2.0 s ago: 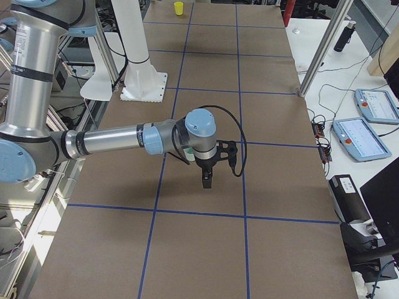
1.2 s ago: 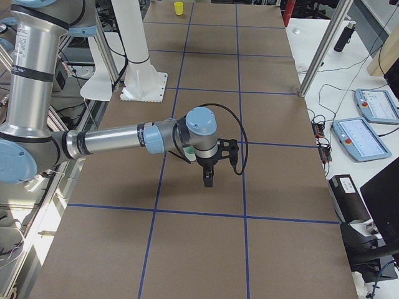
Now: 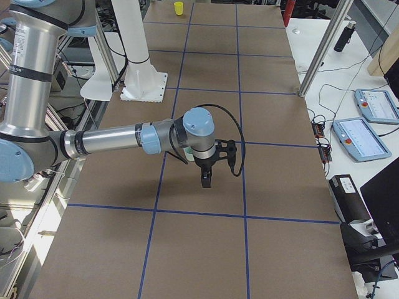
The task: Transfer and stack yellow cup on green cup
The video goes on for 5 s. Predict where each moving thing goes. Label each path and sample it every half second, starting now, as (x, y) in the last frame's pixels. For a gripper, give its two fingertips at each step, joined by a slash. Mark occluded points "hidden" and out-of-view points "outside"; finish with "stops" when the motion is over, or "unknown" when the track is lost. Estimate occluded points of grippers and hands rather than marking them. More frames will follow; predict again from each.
robot's left gripper: outside outside outside (178, 5)/(188, 9) (174, 12)/(184, 14) (170, 12)/(180, 14) (170, 10)/(180, 11) (170, 8)/(180, 10) (171, 9)/(181, 10) (172, 7)/(181, 9) (175, 2)/(182, 4)

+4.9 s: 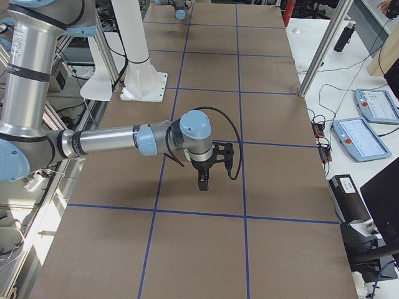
yellow cup: hidden hidden hidden hidden hidden hidden (257, 12) (248, 20) (239, 23) (229, 26) (223, 30)
robot's left gripper: (175, 4)/(182, 6) outside outside/(198, 0) outside outside outside/(258, 3) (260, 12)/(259, 16) (250, 27)/(245, 29) (243, 30)/(235, 30) (234, 31)/(225, 30) (225, 37)/(215, 35)
robot's right gripper: (207, 166)/(206, 187) (207, 165)/(206, 186) (208, 165)/(207, 186) (211, 163)/(210, 184) (216, 160)/(216, 181) (222, 155)/(224, 175) (223, 154)/(225, 174) (230, 140)/(230, 160) (248, 104)/(250, 121) (237, 69)/(240, 84) (220, 46)/(221, 61)

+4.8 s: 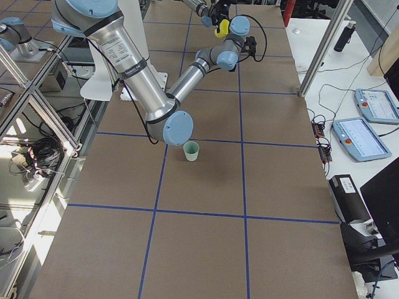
yellow cup: (223, 29) (224, 31) (225, 33) (223, 36) (221, 39) hidden hidden hidden hidden hidden hidden
robot's left gripper: (226, 36)/(217, 34) (225, 39)/(216, 36) (228, 41)/(220, 39) (227, 43)/(220, 42) (223, 49)/(215, 48) (215, 55)/(207, 53) (211, 55)/(202, 54) (209, 56)/(199, 55) (206, 58)/(197, 56) stops
robot's right gripper: (228, 53)/(229, 69) (214, 44)/(214, 58) (211, 43)/(211, 57) (211, 44)/(211, 59) (211, 46)/(211, 60) (213, 46)/(213, 60) (211, 49)/(211, 62) (208, 49)/(207, 62) (207, 50)/(206, 61) stops

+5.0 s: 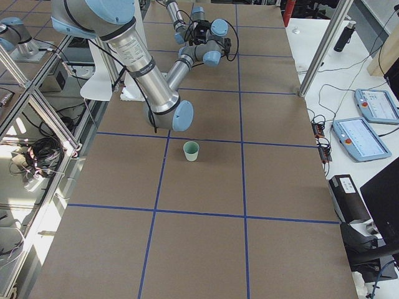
robot's left gripper: (205, 59)/(196, 57) (205, 59)/(195, 57) (205, 59)/(195, 57) (205, 59)/(195, 57) (205, 59)/(195, 57) (205, 59)/(195, 57) (205, 59)/(195, 57) (206, 58)/(193, 56) (207, 58)/(194, 55) (214, 55)/(202, 53) (234, 43)/(224, 47)
robot's right gripper: (206, 52)/(205, 60) (206, 51)/(205, 59) (205, 52)/(205, 60) (203, 53)/(202, 61) (201, 55)/(201, 60) (200, 58)/(200, 60) (200, 59)/(200, 60) (200, 59)/(200, 60) (210, 67)/(209, 68) (231, 79)/(231, 79) (249, 89)/(249, 90)

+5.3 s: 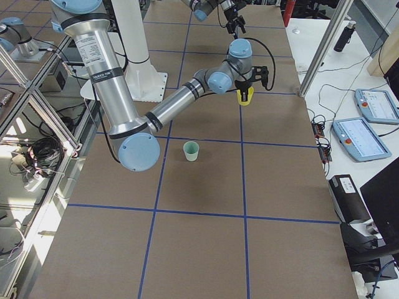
yellow cup: (245, 95) (232, 106) (218, 118) (207, 127) (202, 132) (197, 137) (194, 140) (192, 143) (190, 148) (191, 148) hidden
robot's left gripper: (243, 34)/(236, 39) (255, 8)/(248, 17) outside/(244, 3) outside outside outside outside outside outside outside outside
robot's right gripper: (245, 100)/(245, 100) (233, 119)/(233, 120) (220, 128)/(220, 129) (208, 131)/(208, 132) (202, 138)/(202, 139) (199, 142)/(199, 142) (197, 144)/(197, 145) (196, 145)/(196, 146) (197, 138)/(199, 149) (209, 143)/(212, 158) (220, 173)/(224, 192)

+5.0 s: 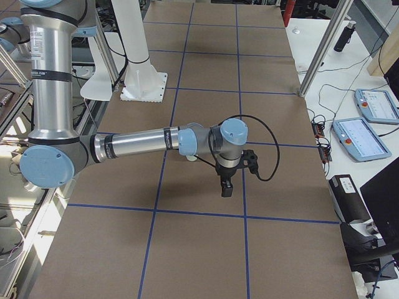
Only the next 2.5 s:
robot's right gripper: (220, 175)/(224, 195) (216, 196)/(219, 218) (220, 190)/(223, 212) (219, 188)/(222, 210) (217, 190)/(218, 212) (216, 190)/(218, 213)

